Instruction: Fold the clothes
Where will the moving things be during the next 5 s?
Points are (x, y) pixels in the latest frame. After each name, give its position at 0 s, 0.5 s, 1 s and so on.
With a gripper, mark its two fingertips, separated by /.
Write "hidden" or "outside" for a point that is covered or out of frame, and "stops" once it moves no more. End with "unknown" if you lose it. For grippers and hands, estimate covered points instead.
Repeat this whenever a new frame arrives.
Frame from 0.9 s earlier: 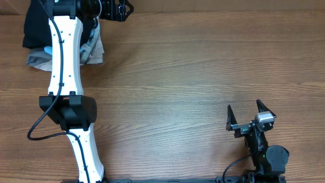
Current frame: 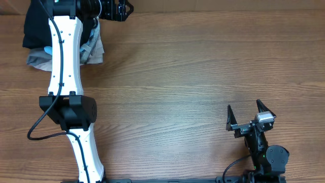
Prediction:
robot's left gripper: (112, 6)/(133, 9) (96, 2)/(121, 8) (80, 63)/(110, 69) (82, 97)/(113, 101) (88, 106)/(116, 109) stops

